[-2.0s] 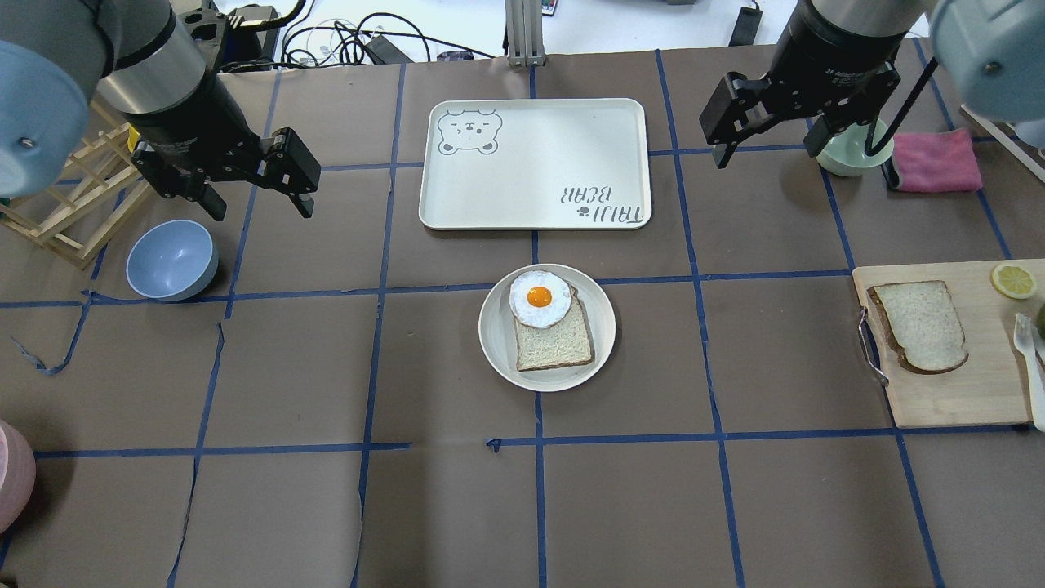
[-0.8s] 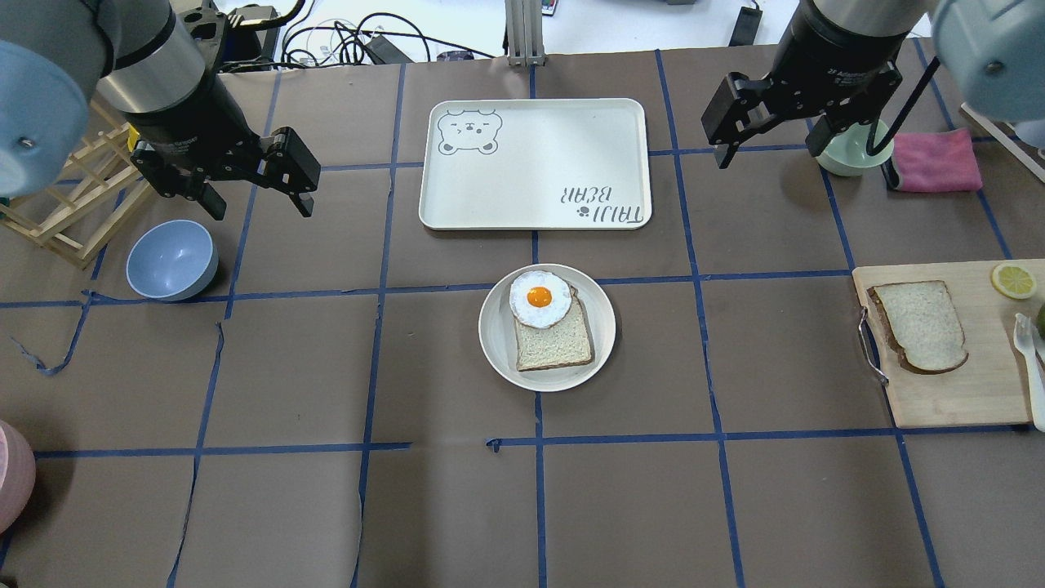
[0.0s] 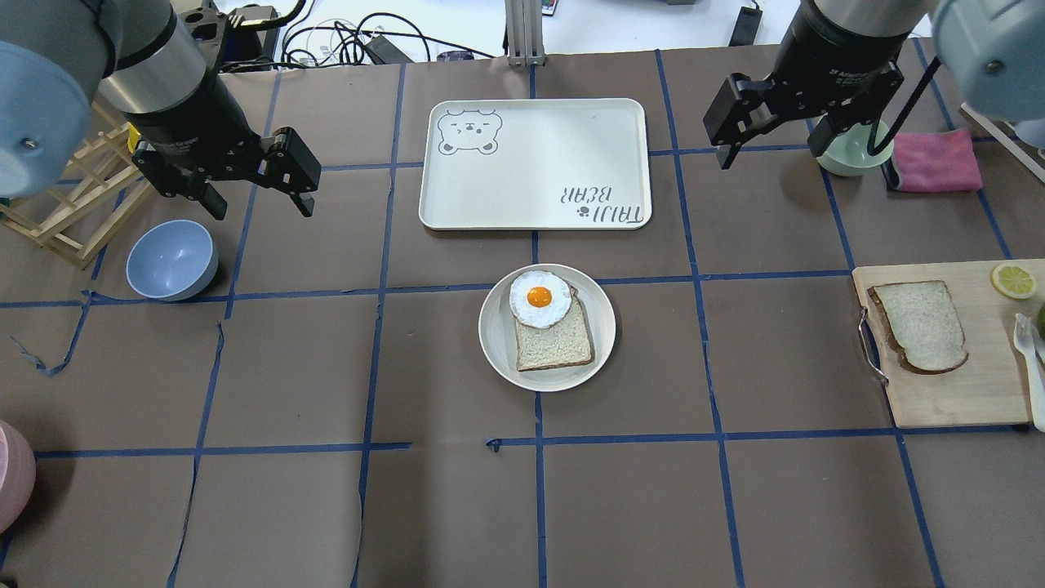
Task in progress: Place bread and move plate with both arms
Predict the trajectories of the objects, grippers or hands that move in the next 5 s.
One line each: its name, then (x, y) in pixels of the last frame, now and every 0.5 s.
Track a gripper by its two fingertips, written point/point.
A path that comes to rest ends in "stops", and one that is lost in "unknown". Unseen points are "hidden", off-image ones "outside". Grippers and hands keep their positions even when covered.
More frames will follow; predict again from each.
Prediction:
robot's left gripper: (227, 214)/(308, 211) (227, 213)/(308, 211) (229, 213)/(309, 210) (235, 216)/(313, 212) (270, 224)/(343, 222) (312, 238)/(380, 238) (280, 241)/(352, 239) (251, 237)/(327, 235) (244, 236)/(321, 234) (240, 234)/(317, 233) (233, 232)/(312, 232)
robot's right gripper: (726, 162)/(810, 151) (743, 181)/(827, 167) (745, 182)/(829, 169) (784, 202)/(864, 192) (853, 269)/(922, 265) (869, 315)/(912, 312) (880, 323)/(908, 321) (881, 326)/(908, 323) (885, 330)/(899, 329) (903, 328)/(908, 327) (911, 317)/(917, 316)

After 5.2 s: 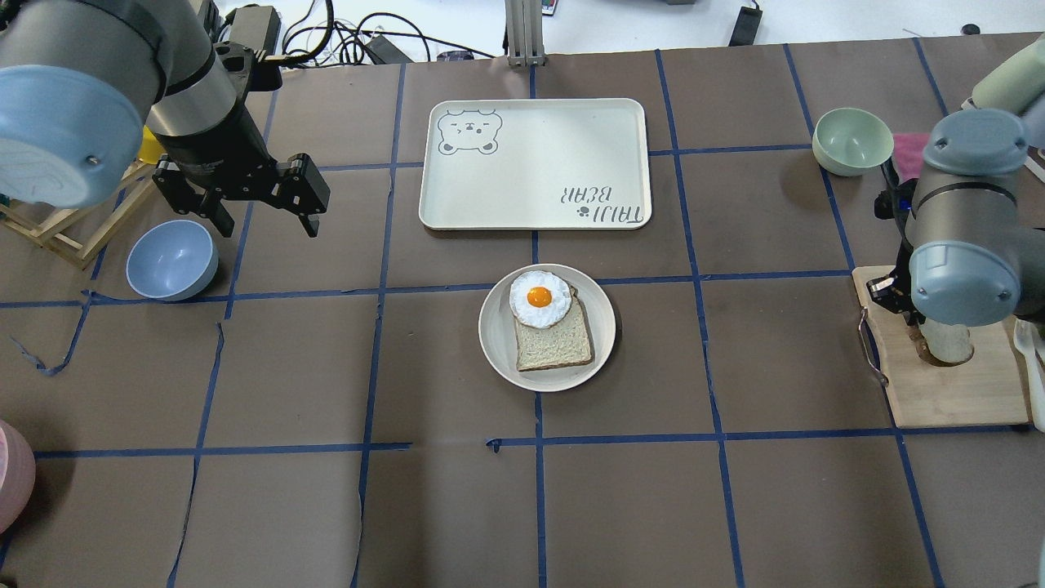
bread slice with dark crust: (939, 323) (891, 284) (760, 291) (618, 305) hidden hidden hidden (557, 315) stops
robot's left gripper: (233, 232)/(311, 232) (233, 232)/(311, 232) (233, 235)/(311, 235) (226, 235)/(305, 237) (225, 236)/(304, 237) (227, 235)/(306, 237) (224, 233)/(304, 234) (238, 239)/(315, 237) (338, 256)/(404, 247) (419, 299)/(470, 293) (447, 321)/(489, 316)
robot's right gripper: (911, 308)/(916, 308) (834, 267)/(839, 266) (642, 284)/(646, 284) (546, 300)/(550, 300) (533, 306)/(537, 306) (532, 310)/(536, 310) (519, 304)/(549, 302) (538, 241)/(603, 239) (620, 206)/(694, 195) (692, 174)/(780, 160) (729, 169)/(824, 156)

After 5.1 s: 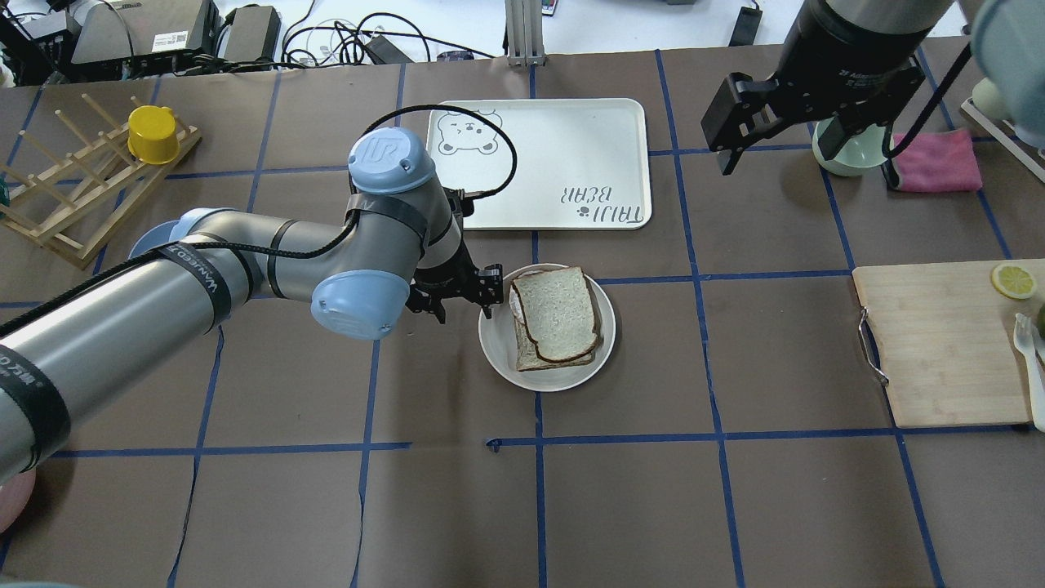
bread slice with dark crust: (557, 315) (557, 315) (558, 309) (559, 288) (556, 248) (550, 210) (553, 167) (559, 144) stops
white plate with bread and fried egg: (547, 327) (547, 327) (549, 322) (549, 304) (546, 265) (540, 226) (540, 182) (546, 158) stops
robot's left gripper: (450, 323)/(492, 318) (460, 333)/(497, 328) (485, 333)/(489, 332) (484, 317)/(487, 317) (479, 275)/(482, 274) (468, 219)/(471, 218) (477, 167)/(479, 166) (486, 161)/(489, 160) (481, 159)/(496, 155) (432, 144)/(482, 132) (354, 134)/(420, 127)
robot's right gripper: (731, 170)/(826, 157) (724, 154)/(818, 140) (721, 149)/(813, 136) (708, 152)/(798, 139) (701, 155)/(789, 142) (700, 154)/(788, 142) (700, 153)/(788, 141) (701, 146)/(789, 133) (701, 142)/(789, 129) stops

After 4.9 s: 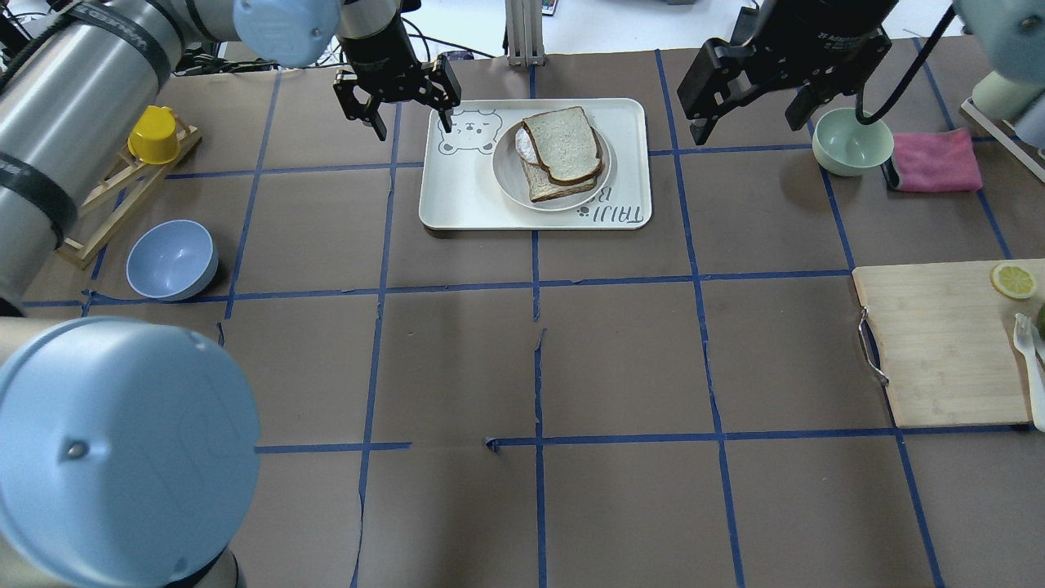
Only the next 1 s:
robot's left gripper: (366, 136)/(430, 128) (300, 151)/(376, 141) (274, 197)/(356, 187)

